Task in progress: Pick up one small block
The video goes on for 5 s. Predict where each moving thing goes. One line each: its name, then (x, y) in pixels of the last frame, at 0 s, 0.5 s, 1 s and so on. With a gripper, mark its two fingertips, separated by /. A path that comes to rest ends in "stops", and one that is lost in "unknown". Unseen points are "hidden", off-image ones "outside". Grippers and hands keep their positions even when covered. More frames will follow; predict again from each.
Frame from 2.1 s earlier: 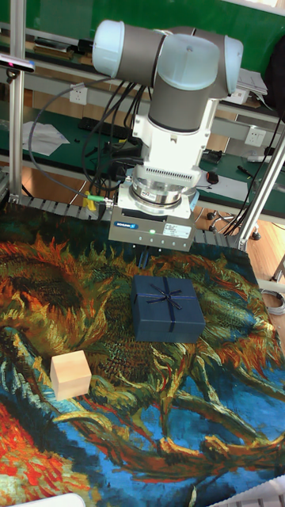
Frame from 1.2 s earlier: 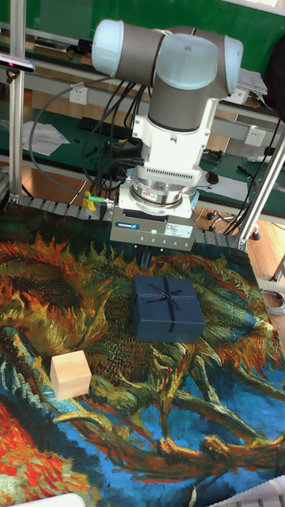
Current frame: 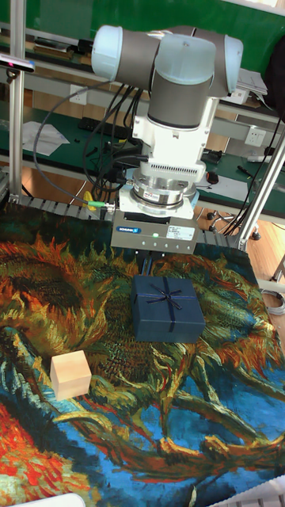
parallel gripper: (142, 275)/(147, 275) (143, 278)/(147, 278) (141, 289)/(145, 289) (130, 322)/(134, 321) (113, 361)/(117, 360) (87, 371)/(91, 369) (78, 366)/(82, 365) (71, 362)/(75, 361) (69, 363)/(74, 362) (73, 363)/(77, 361) (67, 364)/(86, 358)

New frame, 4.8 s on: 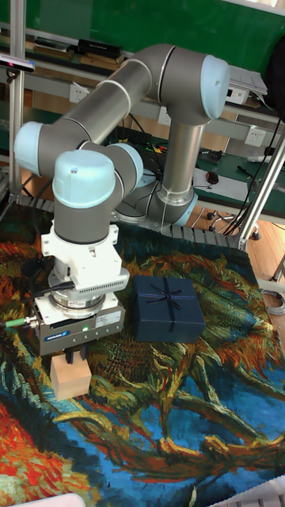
parallel gripper: (71, 364)/(83, 360) (61, 365)/(90, 356) (54, 367)/(91, 357) (50, 371)/(93, 361) (45, 376)/(94, 364) (46, 381)/(95, 369) (47, 386)/(95, 374) (47, 384)/(95, 373) (47, 384)/(95, 372) (47, 383)/(95, 372) (49, 382)/(91, 373)

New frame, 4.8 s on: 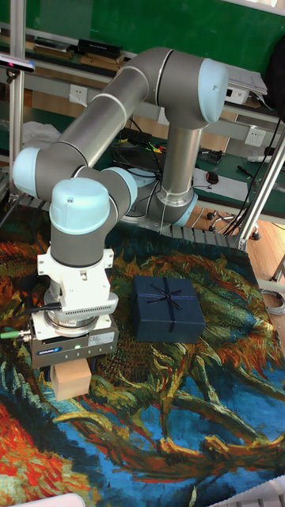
light wooden block: (70, 375) (70, 376) (70, 376) (73, 373) (79, 365) (89, 352) (98, 339) (105, 329) (113, 320) (118, 312) (115, 308)
parallel gripper: (48, 382)/(92, 372) (50, 381)/(90, 373) (53, 380)/(88, 373) (55, 377)/(90, 371) (61, 368)/(97, 364) (70, 354)/(107, 352) (79, 340)/(117, 339) (87, 329)/(125, 330) (95, 320)/(132, 322) (100, 312)/(137, 314) (98, 307)/(134, 309)

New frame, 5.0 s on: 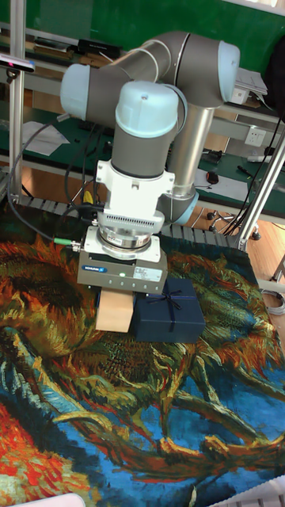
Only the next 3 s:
light wooden block: (115, 308) (118, 301) (126, 304) (135, 309) (146, 319) (151, 324) (151, 327)
parallel gripper: (98, 307)/(134, 309) (101, 300)/(137, 303) (109, 303)/(145, 306) (118, 307)/(154, 311) (129, 317)/(166, 321) (133, 323)/(170, 327) (133, 326)/(170, 330)

